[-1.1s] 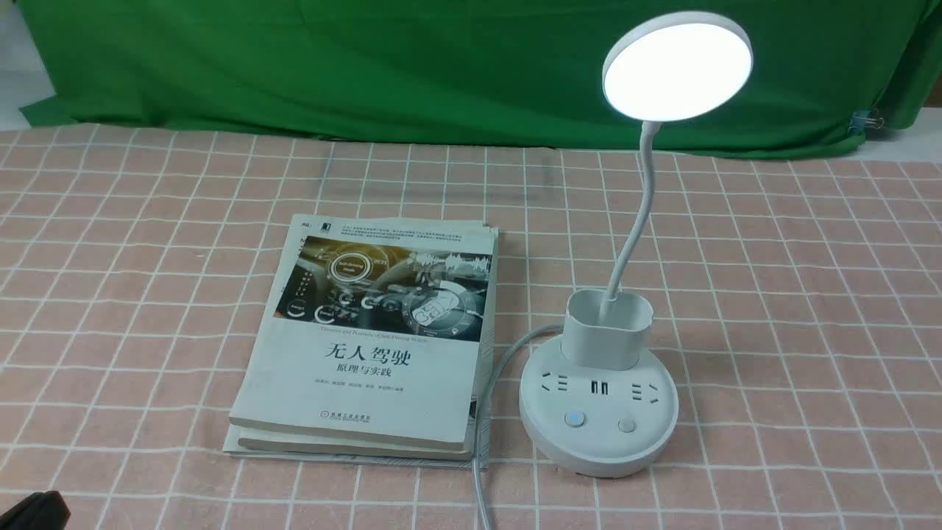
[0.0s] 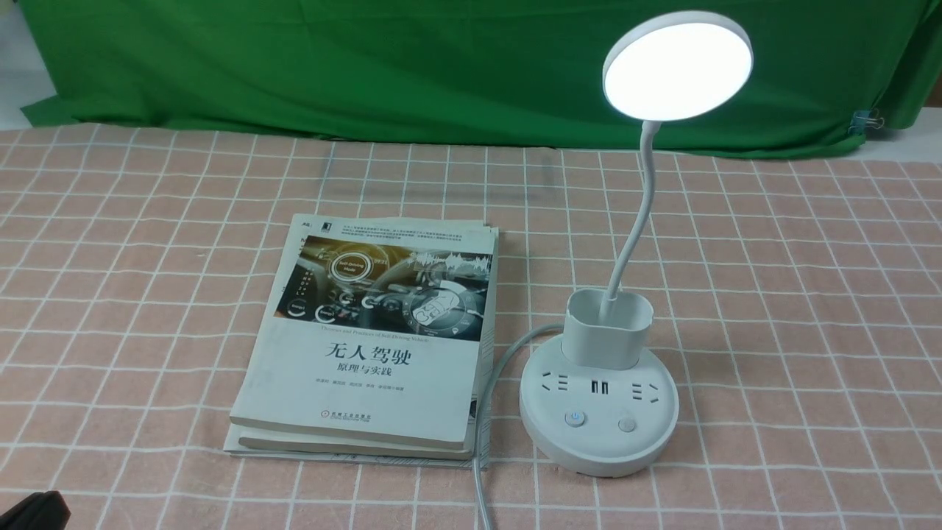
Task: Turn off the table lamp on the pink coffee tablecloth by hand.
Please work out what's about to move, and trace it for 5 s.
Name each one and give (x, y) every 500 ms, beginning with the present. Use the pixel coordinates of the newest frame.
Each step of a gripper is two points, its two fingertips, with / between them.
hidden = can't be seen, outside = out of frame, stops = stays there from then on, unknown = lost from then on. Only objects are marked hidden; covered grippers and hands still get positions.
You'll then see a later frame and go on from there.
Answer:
robot's right gripper: outside outside outside (901, 435)/(908, 435) (647, 410)/(652, 409) (622, 404)/(627, 404) (611, 411)/(617, 411) (612, 389)/(618, 389) (613, 410)/(618, 410) (614, 392)/(620, 391) (713, 453)/(719, 452)

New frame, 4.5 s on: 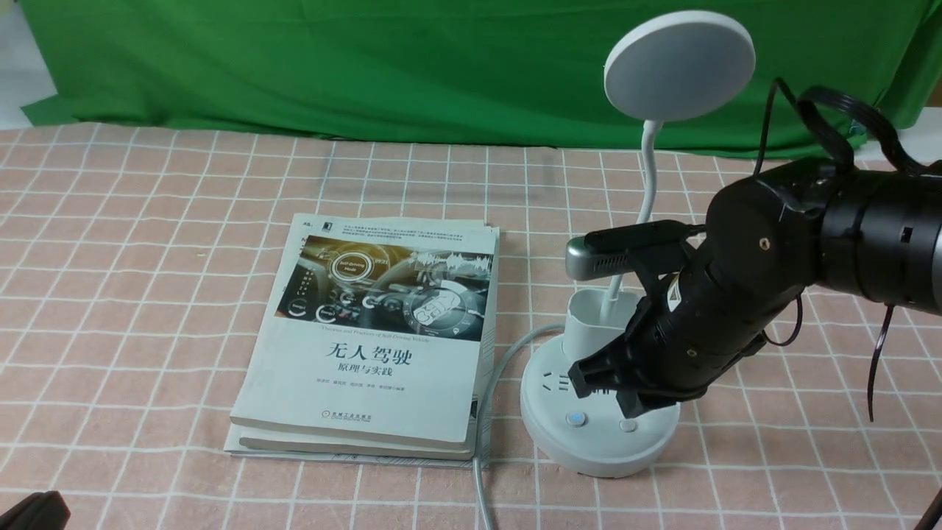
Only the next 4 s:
robot's right gripper: (615, 393)/(621, 392) (729, 468)/(736, 467) (816, 403)/(829, 400) outside outside outside outside stops

